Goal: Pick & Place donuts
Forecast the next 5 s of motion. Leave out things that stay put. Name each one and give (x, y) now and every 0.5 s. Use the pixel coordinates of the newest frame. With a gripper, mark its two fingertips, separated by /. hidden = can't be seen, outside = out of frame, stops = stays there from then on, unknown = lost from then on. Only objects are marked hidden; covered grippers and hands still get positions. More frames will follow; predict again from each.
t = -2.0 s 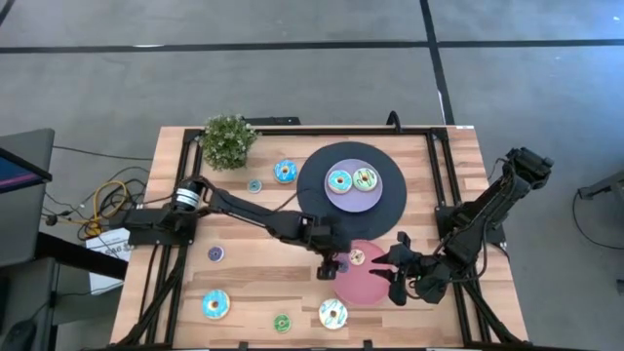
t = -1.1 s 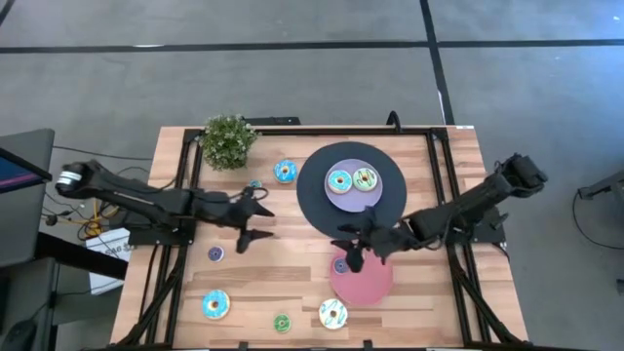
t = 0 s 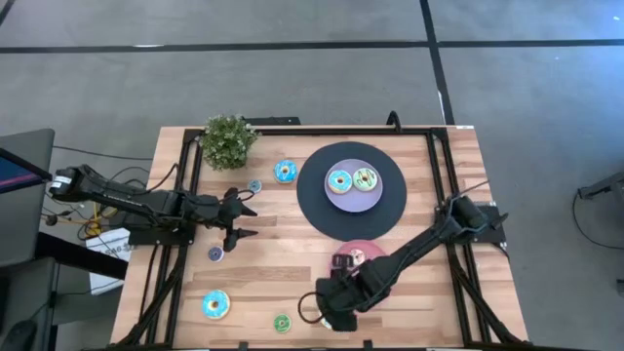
large white sprinkled donut: (332, 314) (332, 314) hidden hidden hidden (317, 293) (312, 244) (338, 213) (355, 199) (358, 197) (358, 187)
robot's right gripper: (332, 299)/(332, 285) (334, 303)/(330, 287) (332, 308)/(324, 292) (333, 316)/(324, 300) (331, 313)/(325, 302) (317, 292)/(313, 282) (314, 240)/(314, 230) (345, 215)/(349, 208) (358, 197)/(365, 195) (357, 198)/(364, 197) (357, 192)/(363, 191)

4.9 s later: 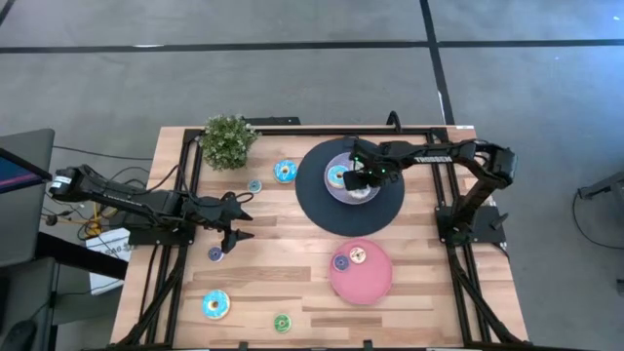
robot's right gripper: (358, 189)/(364, 187) (362, 186)/(368, 185) (369, 184)/(376, 183) (369, 185)/(376, 183) (367, 186)/(378, 183) (365, 180)/(378, 176) (369, 180)/(381, 175) (369, 184)/(381, 178) (367, 186)/(380, 181) (365, 185)/(377, 179) (368, 193)/(379, 185)

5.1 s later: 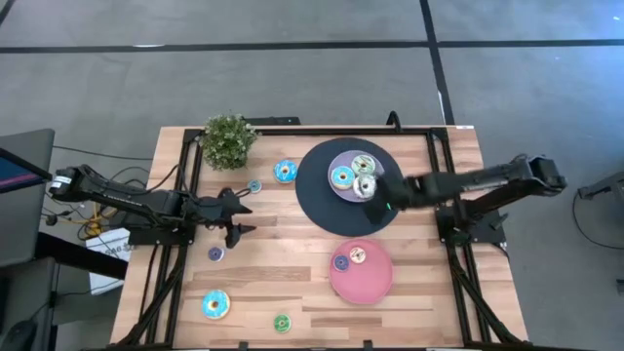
small teal donut: (254, 186) (254, 186) (254, 186) hidden hidden hidden hidden hidden hidden hidden (291, 209)
robot's left gripper: (253, 212)/(257, 227) (260, 203)/(263, 220) (265, 195)/(273, 210) (252, 182)/(265, 191) (246, 184)/(260, 190) (244, 181)/(262, 189) (248, 181)/(266, 189) (251, 184)/(266, 190) (255, 188)/(265, 192) (272, 198)/(280, 203) (292, 207)/(298, 214)
robot's right gripper: (371, 202)/(382, 195) (376, 239)/(382, 226) (378, 240)/(382, 226) (372, 244)/(375, 231) (371, 245)/(374, 231) (371, 245)/(374, 231) (370, 245)/(373, 231) (370, 245)/(373, 231) (370, 245)/(373, 231) (368, 235)/(369, 220) (373, 218)/(375, 205)

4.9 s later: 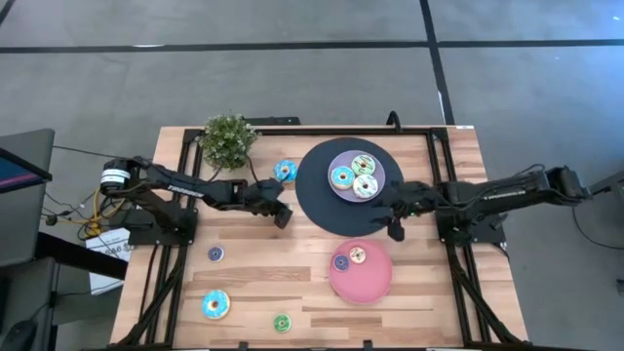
small teal donut: (285, 207) (319, 220) (359, 249) (377, 264) (375, 266) stops
robot's left gripper: (286, 206)/(293, 212) (324, 216)/(328, 228) (369, 244)/(370, 258) (383, 264)/(382, 277) (379, 260)/(379, 273) (378, 254)/(378, 272) (370, 243)/(370, 249) (333, 241)/(333, 241) (281, 225)/(281, 225) (263, 216)/(263, 216) (263, 208)/(263, 208)
robot's right gripper: (371, 221)/(371, 208) (380, 212)/(382, 201) (380, 211)/(382, 200) (381, 211)/(382, 201) (381, 211)/(382, 201) (381, 211)/(382, 201) (381, 211)/(382, 201) (381, 212)/(382, 201) (379, 203)/(380, 193) (380, 200)/(380, 190) (355, 178)/(362, 167)

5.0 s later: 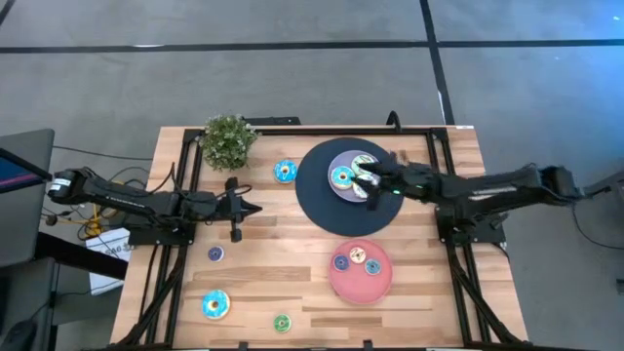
robot's right gripper: (351, 177)/(357, 166) (297, 167)/(305, 155) (286, 163)/(297, 153) (287, 168)/(298, 158) (277, 181)/(284, 168) (280, 182)/(286, 170) (282, 181)/(284, 176) (298, 168)/(301, 163) (351, 176)/(355, 172) (360, 168)/(364, 164) (359, 169)/(363, 165)

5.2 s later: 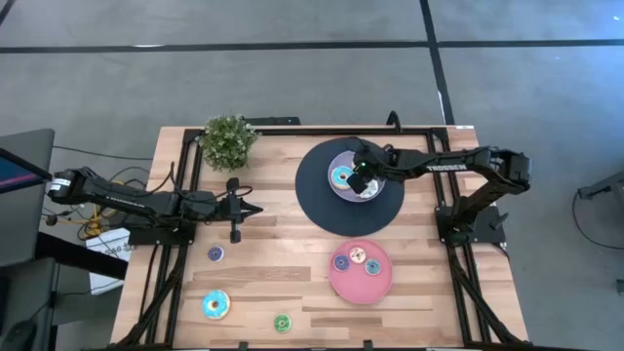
robot's left gripper: (263, 210)/(263, 210) (263, 210)/(263, 210) (263, 210)/(263, 210) (263, 210)/(263, 210) (264, 209)/(264, 209) (265, 201)/(266, 213) (265, 183)/(272, 199) (250, 206)/(258, 217) (230, 226)/(240, 237) (213, 237)/(227, 247) (209, 245)/(223, 256)
robot's right gripper: (360, 169)/(364, 165) (358, 175)/(362, 172) (356, 172)/(360, 168) (357, 175)/(365, 167) (362, 170)/(371, 160) (377, 216)/(383, 206) (385, 229)/(390, 219) stops

